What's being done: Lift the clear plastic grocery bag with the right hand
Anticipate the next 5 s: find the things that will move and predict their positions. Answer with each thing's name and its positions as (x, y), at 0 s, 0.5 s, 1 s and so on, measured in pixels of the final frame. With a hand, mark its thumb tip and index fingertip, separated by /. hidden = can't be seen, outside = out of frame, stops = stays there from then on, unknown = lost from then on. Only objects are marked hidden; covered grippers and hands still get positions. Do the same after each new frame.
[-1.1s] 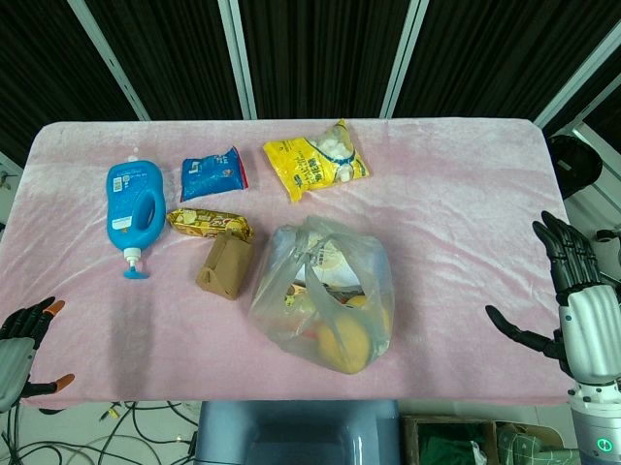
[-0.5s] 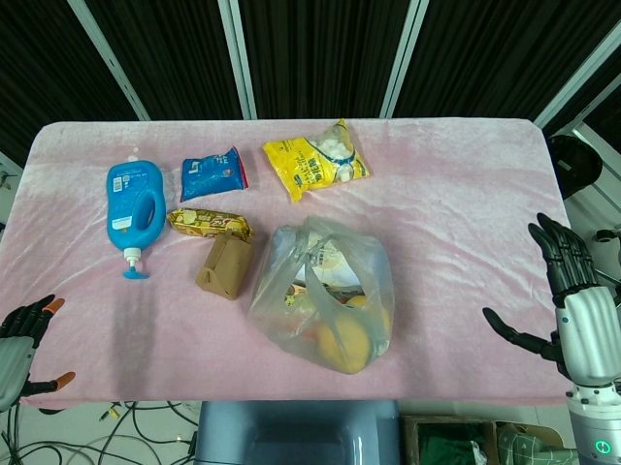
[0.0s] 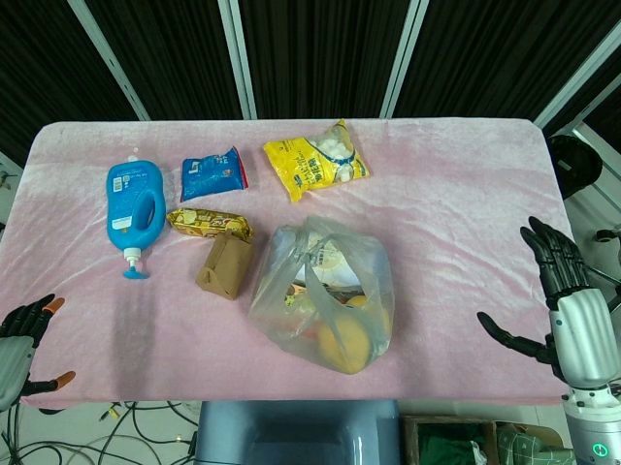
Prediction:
clear plastic grocery bag: (324, 294) (324, 294) (324, 294) (323, 294) (322, 294) (322, 292) (319, 289) (317, 288) (318, 293) (319, 293) (303, 268)
right hand: (478, 314)/(521, 229) (442, 326)/(457, 259) (373, 343)/(373, 281) (321, 329)/(318, 269) (294, 315)/(303, 252) (273, 298)/(275, 237) (258, 277)/(262, 223) (266, 258)/(270, 222) (271, 248)/(282, 241) (295, 238)/(302, 239) (284, 188)/(291, 188)

